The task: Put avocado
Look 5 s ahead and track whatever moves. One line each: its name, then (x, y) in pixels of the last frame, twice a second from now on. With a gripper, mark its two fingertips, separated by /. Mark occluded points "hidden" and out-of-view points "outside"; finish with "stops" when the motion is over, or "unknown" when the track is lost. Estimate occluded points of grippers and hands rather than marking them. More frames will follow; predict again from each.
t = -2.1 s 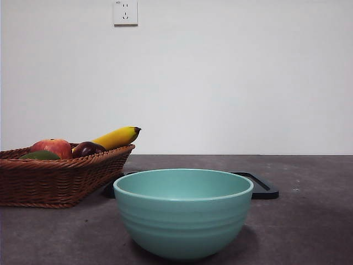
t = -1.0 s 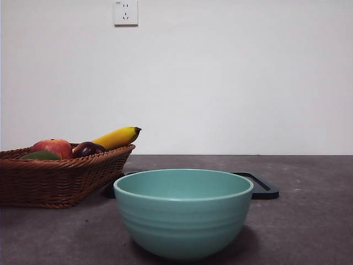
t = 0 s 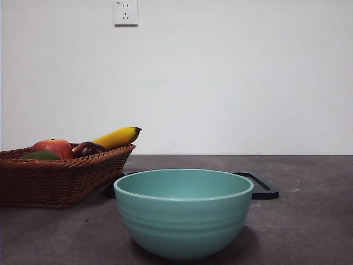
green avocado: (40, 166) (40, 166) (40, 166) (40, 166) (39, 166) (36, 163) (38, 147) (82, 82) (136, 103) (167, 173) (179, 193)
left gripper: outside outside (2, 83)/(35, 74) (15, 136)/(56, 132) (21, 166)/(60, 168) (19, 171)/(57, 172) (23, 153)/(61, 154) (73, 90)/(113, 84) (125, 114)/(168, 107) (156, 180)/(197, 187) (166, 194)/(206, 203)

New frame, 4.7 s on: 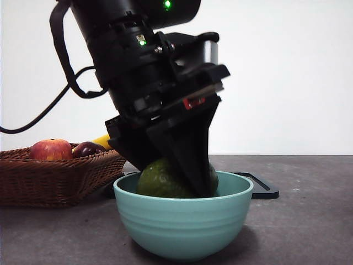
green avocado: (178, 186) (180, 200) (181, 205) (181, 204) (181, 204) (181, 204) (181, 204) (179, 199) hidden (187, 163) (188, 164)
teal bowl: (183, 213) (183, 213) (183, 213) (183, 213) (183, 213) (183, 213) (183, 213) (178, 203) (184, 130) (188, 166) (189, 167)
left gripper: (164, 192)/(205, 201) (167, 196)/(206, 204) (161, 134)/(196, 129) (94, 67)/(123, 44) (54, 43)/(77, 12) (48, 33)/(65, 0) (49, 33)/(66, 0) (49, 33)/(66, 0) (51, 32)/(67, 0) stops
right gripper: outside outside outside (297, 23)/(325, 70) (262, 79)/(292, 112) (220, 155)/(249, 166) (212, 190)/(227, 189) (210, 180)/(220, 179) (210, 118)/(216, 119) (211, 149)/(217, 149) (223, 90)/(235, 94)

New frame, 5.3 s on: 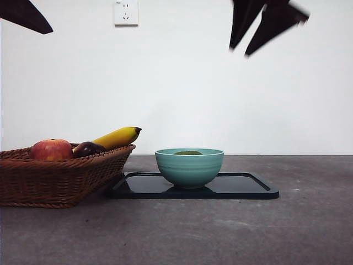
left gripper: (52, 32)/(69, 0) (53, 31)/(70, 0) (53, 30)/(69, 0) (59, 8)/(62, 1) (59, 8)/(62, 1) (59, 8)/(62, 1) outside outside outside outside outside
right gripper: (231, 50)/(247, 56) (253, 0)/(268, 12) (276, 6)/(290, 26) (280, 13)/(285, 19) (280, 13)/(285, 19) (280, 13)/(285, 19) (280, 13)/(285, 19) (280, 13)/(285, 19) (280, 13)/(285, 19) (282, 10)/(287, 16) (285, 7)/(290, 12)

